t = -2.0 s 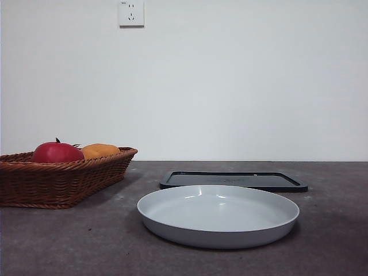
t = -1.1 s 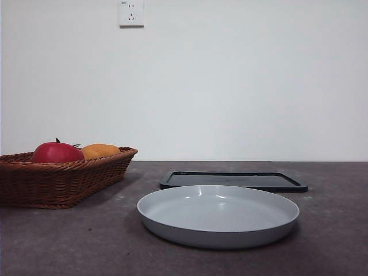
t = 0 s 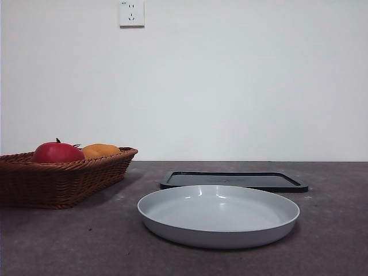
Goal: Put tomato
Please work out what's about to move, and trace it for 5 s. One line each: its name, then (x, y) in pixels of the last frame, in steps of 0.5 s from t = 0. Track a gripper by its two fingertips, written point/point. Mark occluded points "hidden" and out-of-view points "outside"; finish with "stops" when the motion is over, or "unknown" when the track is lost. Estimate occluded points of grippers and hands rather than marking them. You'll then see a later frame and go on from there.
red tomato: (57, 164) (57, 164) (57, 164) (57, 164) (57, 164) (57, 164) (61, 153) (115, 119) (189, 145) (211, 189) (209, 189)
left gripper: outside outside outside (6, 58)/(44, 41) (22, 117)/(67, 104) (33, 155)/(81, 149) (41, 153)/(85, 148) (95, 124)/(137, 109) (168, 146)/(214, 138) (190, 181)/(239, 183) (185, 163)/(238, 161)

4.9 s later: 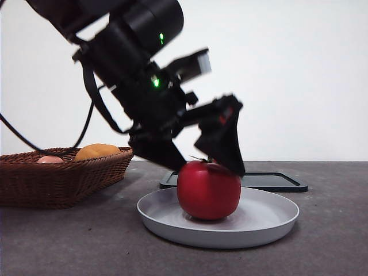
red tomato: (209, 190) (211, 187) (209, 190) (210, 189) (210, 189) (210, 189) (210, 189) (207, 170) (218, 132) (225, 148) (227, 164)
left gripper: (190, 174)/(243, 175) (150, 82)/(199, 58) (0, 66)/(59, 36) (0, 72)/(46, 41) (0, 75)/(39, 44) (0, 75)/(39, 44) (0, 75)/(39, 44) (0, 75)/(39, 44) (0, 75)/(39, 44) (0, 75)/(39, 44) (0, 77)/(35, 46)
right gripper: outside outside outside outside (268, 55)/(311, 89) (194, 120)/(239, 139) (181, 173)/(233, 177) (179, 167)/(231, 168) (196, 130)/(238, 132) (207, 149)/(242, 148) (208, 166)/(243, 164)

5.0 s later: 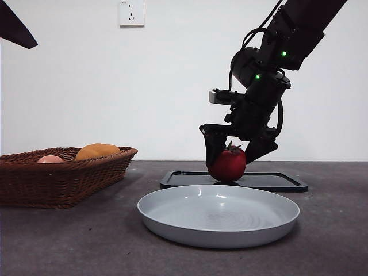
left gripper: (0, 77)/(35, 47) (0, 77)/(35, 47) (0, 77)/(35, 47) (0, 77)/(35, 47) (0, 77)/(35, 47) (37, 27)/(49, 15) (45, 15)/(51, 8) (46, 15)/(52, 9) outside outside outside
right gripper: (208, 167)/(243, 164) (215, 105)/(253, 111) (320, 26)/(363, 39) outside outside (366, 2)/(367, 7) stops

